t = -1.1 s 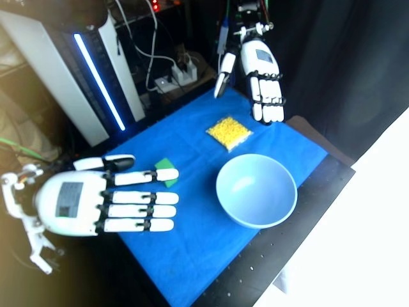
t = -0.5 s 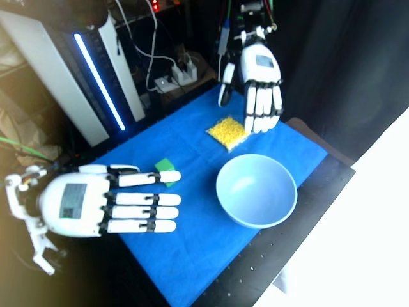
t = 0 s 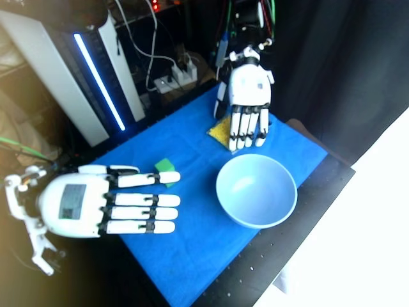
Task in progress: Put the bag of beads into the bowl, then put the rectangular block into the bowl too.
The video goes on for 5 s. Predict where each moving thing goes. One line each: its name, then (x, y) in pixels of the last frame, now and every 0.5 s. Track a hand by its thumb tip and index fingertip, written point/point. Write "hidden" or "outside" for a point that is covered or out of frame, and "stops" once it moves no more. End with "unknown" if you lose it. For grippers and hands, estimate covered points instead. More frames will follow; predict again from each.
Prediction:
bag of yellow beads: (229, 133) (236, 122) (260, 116) (263, 151) (248, 199) (254, 201) stops
left robot hand: (138, 171)/(179, 177) (138, 173)/(178, 178) (140, 171)/(180, 176) (141, 172)/(182, 176) (142, 169)/(184, 172) (139, 162)/(182, 164) (138, 149)/(184, 145) (150, 134)/(194, 139) (150, 146)/(194, 144) (149, 158)/(194, 149) (152, 162)/(192, 160)
right robot hand: (217, 118)/(233, 149) (227, 115)/(238, 134) (251, 108)/(268, 126) (259, 132)/(288, 160) (255, 157)/(296, 200) (261, 129)/(302, 159) (247, 99)/(281, 119) (237, 94)/(270, 106) (236, 96)/(268, 108) (235, 97)/(267, 111) (233, 98)/(264, 114)

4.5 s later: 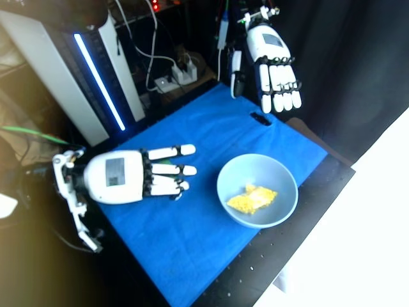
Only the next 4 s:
green rectangular block: (167, 172) hidden hidden hidden hidden hidden hidden hidden (264, 177)
left robot hand: (149, 158)/(194, 149) (152, 162)/(192, 160) (156, 166)/(190, 171) (160, 170)/(185, 177) (182, 162)/(204, 165) (214, 145)/(239, 142) (200, 136)/(231, 130) (175, 128)/(212, 121) (155, 122)/(197, 114)
right robot hand: (235, 97)/(267, 111) (233, 98)/(264, 114) (231, 99)/(262, 117) (229, 100)/(259, 119) (226, 101)/(258, 120) (225, 102)/(258, 122) (221, 96)/(256, 113) (216, 90)/(254, 102) (212, 84)/(252, 93)

